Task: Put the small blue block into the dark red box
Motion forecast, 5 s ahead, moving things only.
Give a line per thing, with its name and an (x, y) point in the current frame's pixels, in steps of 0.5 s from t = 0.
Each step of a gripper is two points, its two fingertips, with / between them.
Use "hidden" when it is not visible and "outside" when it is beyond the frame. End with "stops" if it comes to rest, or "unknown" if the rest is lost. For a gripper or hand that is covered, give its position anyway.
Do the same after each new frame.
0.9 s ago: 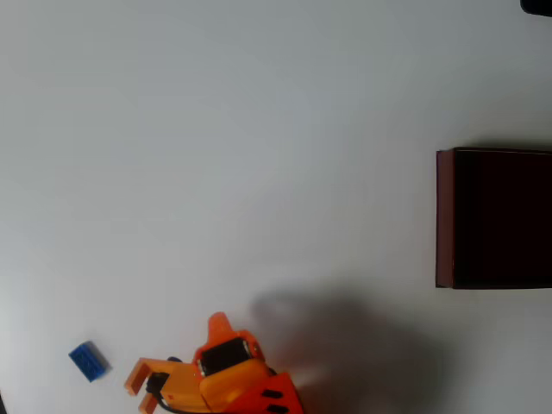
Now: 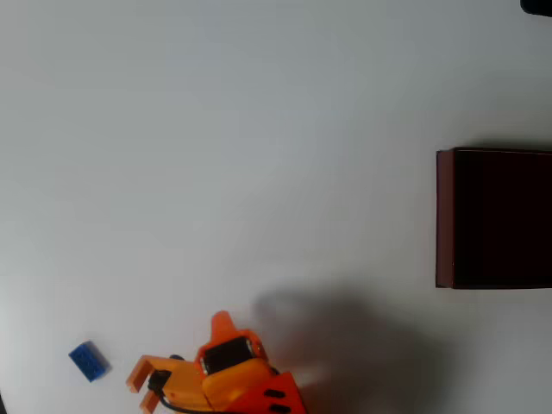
orange and red gripper: (222, 312)/(217, 319) (222, 312)/(217, 319) (222, 312)/(217, 319) (222, 311)/(219, 318) (216, 313)/(201, 338) (190, 354)/(166, 382) (152, 378)/(118, 397) (122, 378)/(83, 389) (110, 366)/(72, 377) (103, 355)/(71, 371) (99, 355)/(76, 370)

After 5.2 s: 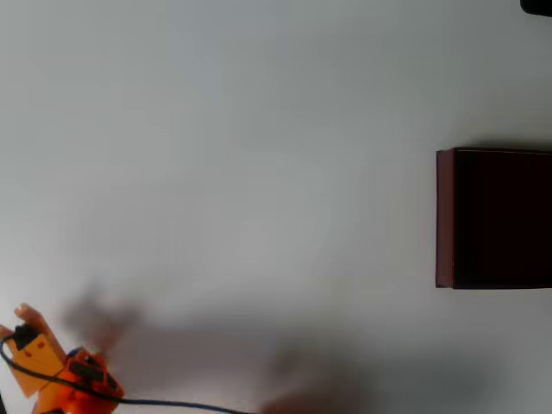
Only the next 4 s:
small blue block: (85, 363) hidden hidden (391, 276) (490, 233) (508, 231) (518, 230) stops
orange and red gripper: (97, 356)/(78, 370) (137, 352)/(118, 366) (237, 330)/(215, 344) (410, 273)/(384, 286) (491, 232)/(465, 246) (469, 234)/(445, 252) (382, 268)/(368, 284) (243, 320)/(241, 328) (204, 323)/(201, 330)

